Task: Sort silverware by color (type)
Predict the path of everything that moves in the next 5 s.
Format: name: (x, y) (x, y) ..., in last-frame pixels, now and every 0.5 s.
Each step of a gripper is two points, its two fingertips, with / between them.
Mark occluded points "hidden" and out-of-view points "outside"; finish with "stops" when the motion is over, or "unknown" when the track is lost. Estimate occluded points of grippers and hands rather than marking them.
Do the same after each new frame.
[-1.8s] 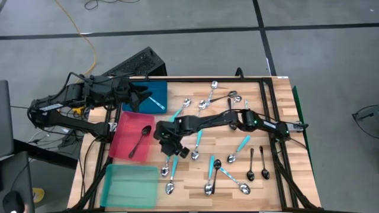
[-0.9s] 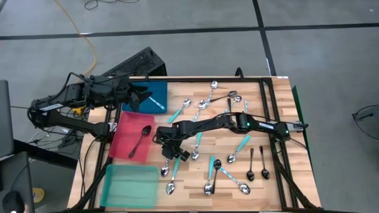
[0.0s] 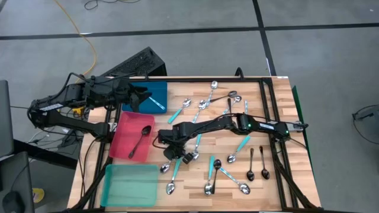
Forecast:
teal-handled spoon: (172, 158) (178, 151) (177, 148) (174, 143) (160, 147) (142, 159) (132, 170) (134, 176) (138, 175) (139, 172) (139, 170)
robot's left gripper: (147, 89)/(151, 93) (146, 87)/(150, 90) (146, 87)/(150, 90) (145, 85)/(149, 89) (144, 84)/(149, 88) (136, 85)/(139, 90) (125, 82)/(128, 87) (125, 85)/(127, 90) stops
robot's right gripper: (178, 157)/(176, 155) (181, 152)/(180, 150) (180, 148)/(178, 146) (179, 144)/(178, 142) (161, 145)/(160, 142) (134, 159)/(133, 156) (128, 173)/(127, 169) (135, 182)/(135, 179) (137, 178)/(136, 175) (137, 172)/(137, 170) (139, 172)/(138, 169)

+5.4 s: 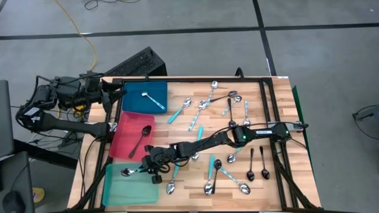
teal-handled spoon: (140, 170) (139, 171) (134, 175) stops
robot's left gripper: (124, 86)/(127, 91) (124, 86)/(127, 91) (124, 86)/(127, 91) (124, 86)/(127, 91) (124, 86)/(127, 91) (122, 83)/(126, 87) (120, 80)/(124, 84) (120, 80)/(125, 83) (122, 80)/(127, 84) (127, 80)/(132, 85) (133, 84)/(137, 89)
robot's right gripper: (140, 172)/(139, 169) (140, 173)/(139, 168) (140, 173)/(139, 168) (134, 169)/(133, 163) (136, 146)/(135, 140) (154, 115)/(153, 108) (188, 90)/(186, 82) (219, 87)/(217, 80) (247, 81)/(245, 74) (257, 85)/(257, 79) (242, 97)/(242, 92)

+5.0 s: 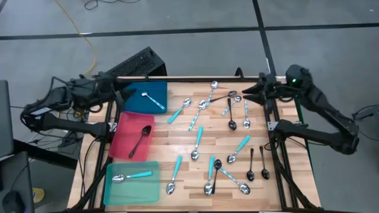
robot's left gripper: (133, 84)/(137, 89) (145, 99)/(148, 104) (145, 102)/(148, 107) (145, 103)/(148, 107) (145, 103)/(148, 108) stops
robot's right gripper: (242, 97)/(242, 92) (233, 116)/(233, 112) (250, 134)/(252, 131) (256, 147)/(260, 145) (247, 168)/(250, 165) (234, 177)/(237, 173) (231, 178)/(233, 173) (232, 179)/(234, 174) (238, 180)/(240, 175) stops

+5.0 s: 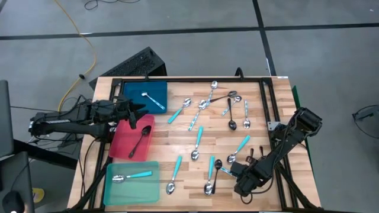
spoon with blue patterned handle: (238, 178) (238, 178) (237, 178) (236, 177) (235, 179) (233, 172) (226, 163) (224, 159) (222, 153) (211, 148) (203, 135)
black spoon: (216, 174) (216, 174) (216, 174) (216, 174) (214, 177) (213, 173) (209, 163) (206, 159) stops
robot's right gripper: (240, 180)/(242, 175) (241, 181)/(242, 176) (241, 181)/(241, 180) (240, 181)/(240, 180) (239, 181)/(239, 181) (237, 174)/(237, 174) (230, 165)/(231, 165) (229, 159)/(229, 158) (227, 154)/(227, 153) (214, 151)/(215, 150) (206, 137)/(206, 136)

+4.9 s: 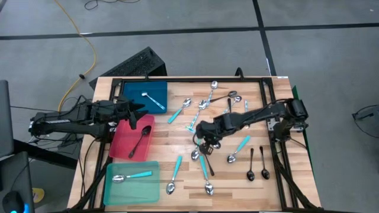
spoon with blue patterned handle: (204, 138) (198, 126) (194, 117) (194, 114) (189, 108) (180, 100) (171, 96) (158, 95) (152, 93) (148, 91) (149, 90)
robot's right gripper: (207, 140)/(208, 139) (199, 126)/(199, 125) (198, 122)/(199, 122) (197, 119)/(198, 118) (192, 113)/(193, 112) (183, 107)/(183, 107) (174, 98)/(174, 97) (158, 103)/(158, 103) (148, 99)/(148, 99) (153, 96)/(154, 95) (153, 97)/(154, 96)

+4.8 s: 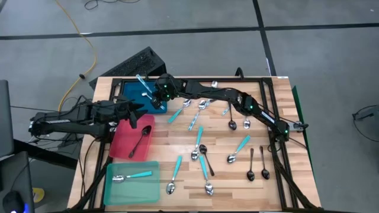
spoon with blue patterned handle: (148, 89) (150, 91) (151, 93) (152, 95) (152, 96) (152, 97) (152, 97) (152, 98) (150, 101) stops
robot's right gripper: (153, 95)/(153, 94) (154, 94)/(154, 93) (155, 96)/(155, 96) (156, 99)/(156, 98) (157, 100)/(157, 99) (156, 101)/(157, 99) (156, 101)/(157, 100) (157, 102)/(157, 100) (156, 102)/(157, 99) (156, 95)/(158, 93) (172, 80)/(174, 77)

